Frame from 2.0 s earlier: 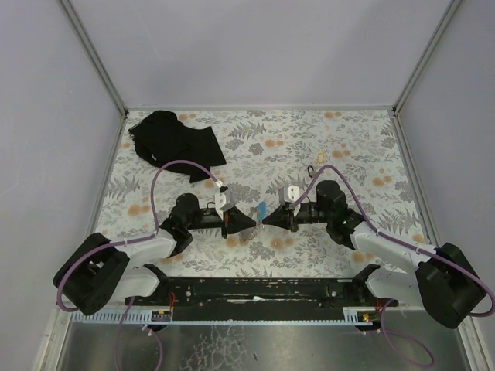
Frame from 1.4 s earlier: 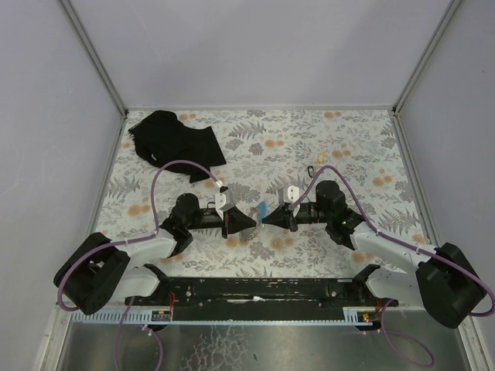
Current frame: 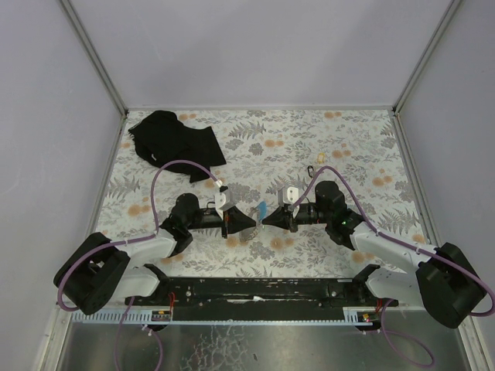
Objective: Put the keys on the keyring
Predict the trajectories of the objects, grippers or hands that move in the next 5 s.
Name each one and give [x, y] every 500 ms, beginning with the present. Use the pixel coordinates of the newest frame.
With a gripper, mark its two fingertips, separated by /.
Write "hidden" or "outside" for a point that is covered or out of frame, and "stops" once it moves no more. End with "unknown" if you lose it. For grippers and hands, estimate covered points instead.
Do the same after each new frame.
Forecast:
robot's left gripper: [257, 223]/[257, 223] [257, 223]/[257, 223] [257, 222]/[258, 223] [258, 224]/[258, 224] [259, 226]/[259, 227] [259, 225]/[259, 225] [259, 219]/[259, 219] [259, 214]/[259, 215] [257, 213]/[257, 213] [254, 211]/[255, 211] [251, 207]/[253, 210]
robot's right gripper: [262, 221]/[262, 221] [262, 221]/[262, 221] [262, 220]/[262, 220] [261, 221]/[261, 221] [260, 222]/[260, 222] [260, 222]/[260, 222] [262, 222]/[262, 222] [262, 220]/[262, 220] [259, 219]/[259, 219] [259, 217]/[259, 217] [261, 209]/[261, 209]

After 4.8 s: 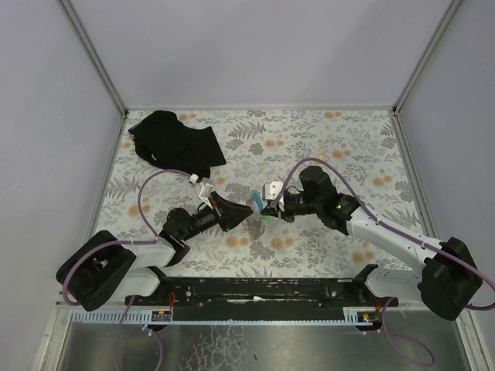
robot's left gripper: [251, 207]/[252, 209] [253, 207]/[256, 212] [258, 211]/[259, 217] [262, 211]/[262, 216] [262, 215]/[262, 215] [259, 210]/[259, 210] [256, 206]/[256, 206] [254, 204]/[255, 206] [255, 201]/[258, 208] [258, 208]/[259, 215] [262, 209]/[262, 214]

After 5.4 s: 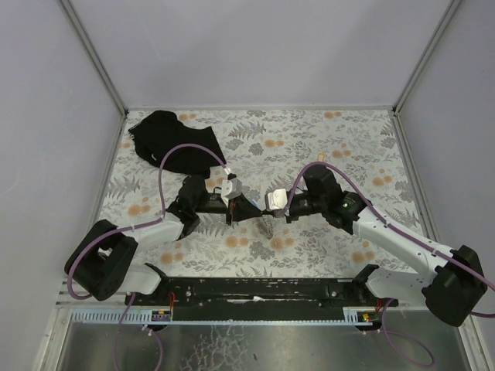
robot's left gripper: [262, 212]/[262, 212] [261, 207]/[261, 208] [258, 203]/[258, 204] [256, 202]/[257, 203] [249, 202]/[252, 209] [255, 217]/[258, 225] [257, 217]/[260, 226] [256, 219]/[260, 227] [257, 218]/[262, 225] [256, 219]/[257, 221] [252, 216]/[254, 218]
robot's right gripper: [263, 212]/[263, 212] [265, 212]/[265, 212] [264, 211]/[264, 211] [263, 212]/[263, 212] [263, 212]/[263, 212] [262, 210]/[262, 210] [261, 210]/[261, 210] [260, 205]/[260, 205] [260, 204]/[260, 204] [263, 202]/[263, 202] [270, 193]/[272, 188]

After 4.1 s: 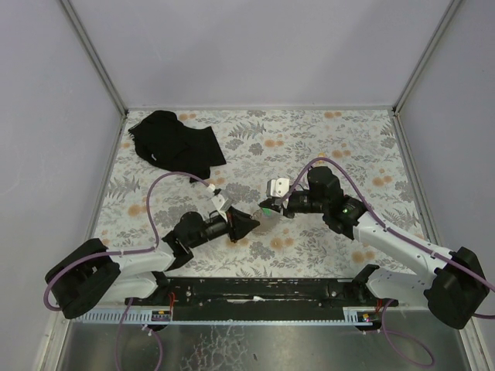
robot's left gripper: [258, 219]/[260, 222] [255, 218]/[256, 220] [252, 215]/[254, 217] [252, 215]/[253, 217] [253, 215]/[254, 217] [253, 216]/[255, 218] [253, 216]/[254, 218] [253, 217]/[254, 218] [253, 218]/[254, 219] [245, 213]/[251, 222] [236, 196]/[242, 206]
robot's right gripper: [260, 204]/[260, 204] [265, 199]/[265, 199] [270, 198]/[272, 192] [260, 215]/[260, 208] [255, 217]/[255, 211] [254, 214]/[254, 207] [253, 213]/[253, 208] [256, 209]/[256, 206] [256, 208]/[256, 207] [258, 199]/[258, 199] [261, 198]/[261, 198]

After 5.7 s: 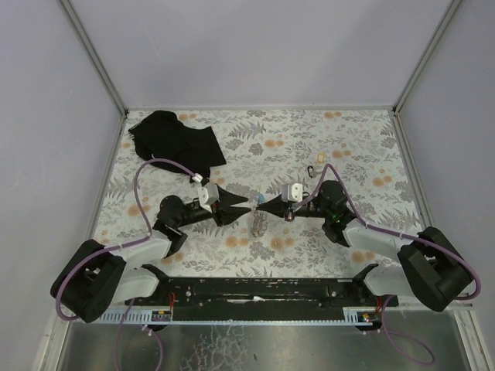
robot's left gripper: [249, 199]/[251, 207] [253, 205]/[253, 208] [256, 206]/[256, 207] [254, 202]/[255, 203] [256, 208]/[256, 208] stops

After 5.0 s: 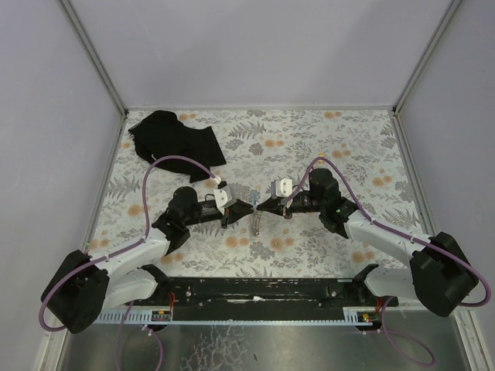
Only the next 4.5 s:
key with green tag: hidden hidden hidden hidden hidden hidden [336, 202] [329, 201] [310, 210] [305, 213]
robot's right gripper: [257, 207]/[257, 207] [256, 207]/[256, 207] [256, 207]/[256, 207] [263, 205]/[264, 197] [286, 192]/[309, 179] [308, 187]/[334, 184] [330, 194]/[347, 198] [332, 200]/[336, 201] [308, 210]/[314, 211] [309, 210]/[314, 210]

